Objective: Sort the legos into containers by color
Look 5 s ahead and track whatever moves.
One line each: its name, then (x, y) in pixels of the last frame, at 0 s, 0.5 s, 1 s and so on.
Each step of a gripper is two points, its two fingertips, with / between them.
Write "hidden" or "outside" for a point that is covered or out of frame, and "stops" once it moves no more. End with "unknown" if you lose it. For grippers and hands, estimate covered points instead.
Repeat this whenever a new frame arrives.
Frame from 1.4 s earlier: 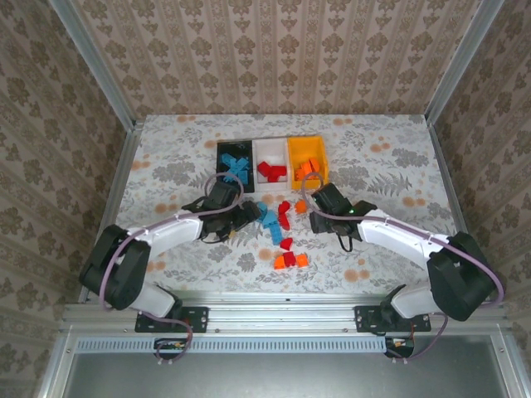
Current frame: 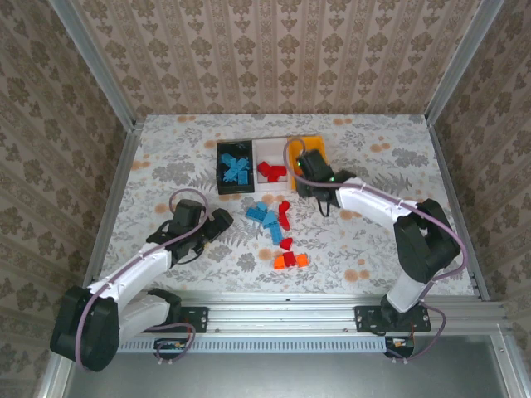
robot's left gripper: (209, 237)/(228, 220) (209, 234)/(228, 218) (222, 242)/(242, 229) (259, 231)/(278, 225) (263, 235)/(279, 232) (264, 231)/(281, 229) (265, 229)/(282, 227) (264, 235)/(280, 232) (266, 233)/(274, 231) (247, 193)/(256, 192) (237, 164)/(246, 163)
robot's right gripper: (303, 183)/(311, 182) (302, 159)/(316, 156) (301, 183)/(316, 180) (324, 206)/(338, 205) (335, 207)/(350, 208) (335, 206)/(350, 207) (335, 207)/(350, 208) (334, 208)/(350, 209) stops

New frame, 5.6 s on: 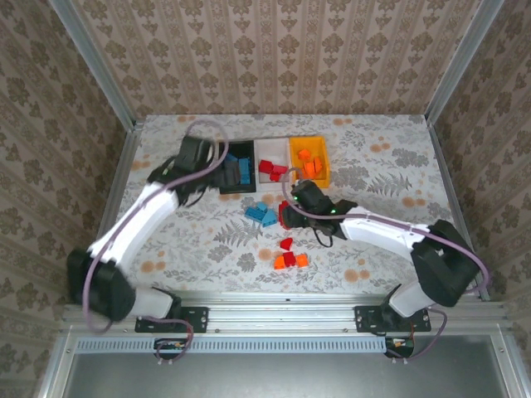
curved red lego: (284, 221) hidden hidden hidden hidden (278, 163) (278, 163) (278, 163) hidden hidden (278, 163)
red wedge lego: (284, 207) hidden hidden (284, 207) (284, 207) (284, 208) (284, 209) (285, 210) hidden hidden (277, 159)
robot's left gripper: (204, 177)/(234, 172) (194, 238)/(218, 226) (195, 236)/(217, 223) (192, 241)/(213, 227) (197, 242)/(217, 227) (210, 237)/(230, 224) (210, 235)/(230, 222) (210, 236)/(230, 223) (211, 238)/(231, 225) (211, 234)/(232, 221) (221, 233)/(242, 221)
robot's right gripper: (288, 214)/(306, 211) (280, 219)/(293, 215) (288, 217)/(294, 216) (274, 162)/(280, 161) (269, 168)/(287, 163) (276, 203)/(297, 205) (280, 201)/(293, 203) (281, 202)/(287, 203) (283, 191)/(289, 191) (269, 158)/(280, 158) (286, 191)/(300, 190)

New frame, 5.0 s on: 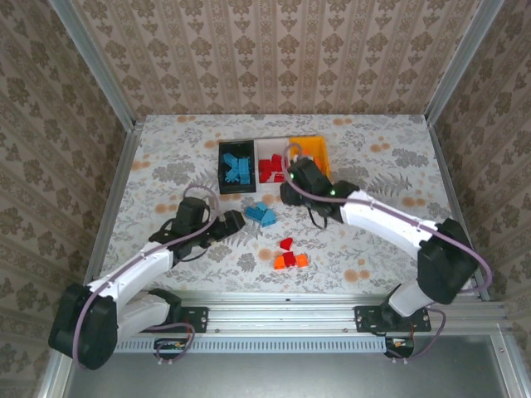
rectangular blue lego: (255, 214) (255, 214) (255, 214) (255, 214) (256, 214) (256, 214) (253, 219) (241, 204) (233, 159) stops
robot's left gripper: (221, 233)/(242, 221) (236, 222)/(254, 210) (239, 221)/(251, 206) (243, 222)/(256, 204) (247, 219)/(257, 202) (246, 223)/(254, 208) (246, 222)/(250, 215) (233, 204)/(237, 197) (224, 159)/(229, 152) (222, 159)/(240, 142) (202, 208)/(225, 193)
robot's right gripper: (286, 190)/(300, 188) (303, 223)/(319, 221) (319, 218)/(335, 218) (334, 218)/(351, 220) (338, 220)/(354, 221) (338, 220)/(355, 222) (339, 219)/(356, 221) (339, 220)/(356, 222) (339, 220)/(356, 222) (337, 220)/(355, 222) (292, 231)/(312, 227)

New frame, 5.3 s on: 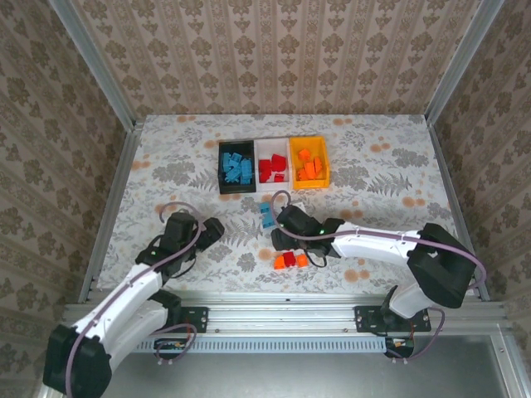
robot's left gripper: (197, 243)/(218, 227) (200, 243)/(220, 226) (202, 242)/(221, 225) (209, 239)/(228, 223) (211, 238)/(229, 222) (218, 241)/(238, 226) (234, 238)/(256, 227) (211, 237)/(232, 222) (209, 241)/(230, 226) (209, 241)/(230, 226) (218, 241)/(239, 226)
robot's right gripper: (278, 236)/(299, 232) (279, 243)/(294, 239) (281, 237)/(292, 235) (283, 178)/(295, 178) (268, 158)/(284, 156) (282, 187)/(299, 183) (297, 252)/(312, 247) (267, 267)/(284, 260) (270, 263)/(286, 258) (273, 263)/(283, 260) (286, 207)/(295, 205)

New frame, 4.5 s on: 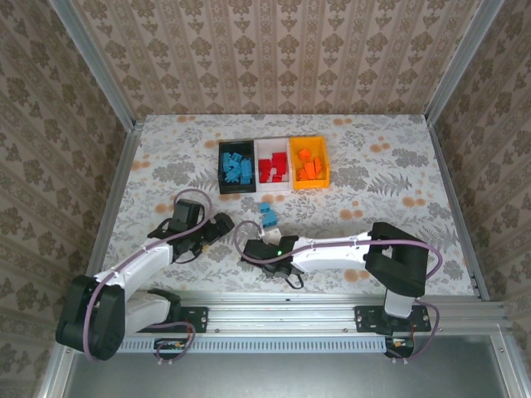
robot's left gripper: (209, 241)/(230, 226) (219, 241)/(239, 226) (239, 239)/(261, 230) (242, 237)/(265, 229) (240, 241)/(264, 232) (241, 242)/(265, 234) (240, 241)/(264, 232) (238, 240)/(262, 231) (235, 238)/(259, 228) stops
robot's right gripper: (273, 263)/(283, 260) (287, 205)/(296, 203) (303, 150)/(316, 149) (307, 162)/(323, 161) (302, 259)/(317, 253) (297, 273)/(312, 267) (304, 258)/(318, 254) (293, 250)/(307, 246) (285, 243)/(299, 239) (289, 243)/(297, 240) (294, 214)/(303, 212)

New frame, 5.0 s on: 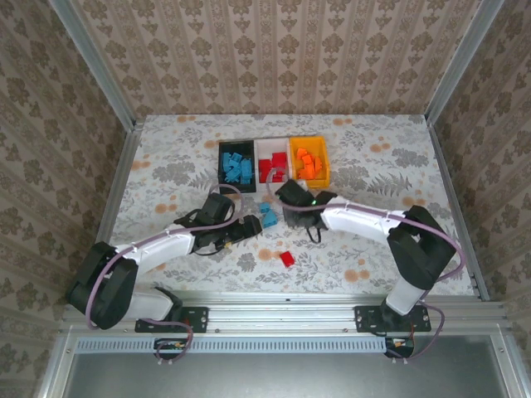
sloped blue lego: (269, 219) hidden (269, 219) (269, 220) (269, 221) hidden hidden (234, 174) hidden hidden hidden
robot's left gripper: (234, 239)/(258, 229) (244, 227)/(270, 222) (253, 222)/(278, 220) (257, 222)/(278, 221) (263, 223)/(276, 224) (240, 176)/(254, 175) (229, 169)/(243, 170) (224, 165)/(253, 167) (251, 207)/(276, 207) (258, 212)/(273, 211) (259, 206)/(268, 206)
robot's right gripper: (293, 216)/(302, 214) (307, 147)/(316, 146) (301, 151)/(319, 150) (313, 181)/(333, 182) (317, 181)/(336, 182) (322, 202)/(340, 203) (322, 201)/(341, 202) (324, 200)/(343, 201) (326, 207)/(346, 208) stops

